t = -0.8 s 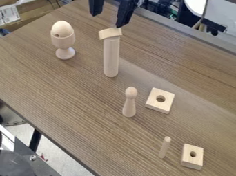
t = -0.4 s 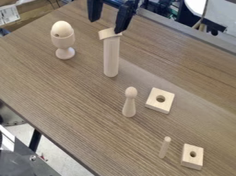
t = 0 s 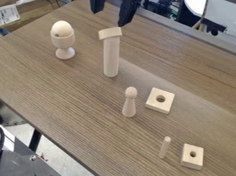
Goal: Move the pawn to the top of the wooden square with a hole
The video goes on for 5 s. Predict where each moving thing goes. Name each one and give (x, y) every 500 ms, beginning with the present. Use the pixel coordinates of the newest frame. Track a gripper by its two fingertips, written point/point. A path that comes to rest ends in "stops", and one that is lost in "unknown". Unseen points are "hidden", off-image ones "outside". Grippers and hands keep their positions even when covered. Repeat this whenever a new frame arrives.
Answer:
wooden pawn: (130, 103) (130, 103) (130, 103) (130, 103) (130, 103) (130, 103) (130, 103) (130, 103) (131, 104) (136, 87) (142, 81)
robot gripper: (95, 13)/(120, 26) (103, 24)/(129, 38) (112, 45)/(138, 60) (118, 63)/(144, 80) (117, 71)/(143, 87) (115, 79)/(143, 95) (117, 84)/(142, 99) (122, 89)/(141, 100) (126, 90)/(137, 97) (131, 73)/(141, 80) (137, 68)/(147, 75)

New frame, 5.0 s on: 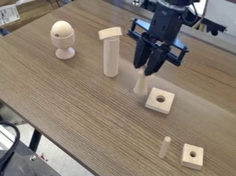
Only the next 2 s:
wooden pawn: (142, 81) (147, 83) (152, 84) (157, 85) (160, 86)
robot gripper: (137, 68)/(147, 75) (143, 69)/(153, 76) (148, 70)/(158, 77) (154, 71)/(163, 78) (156, 72)/(166, 80)

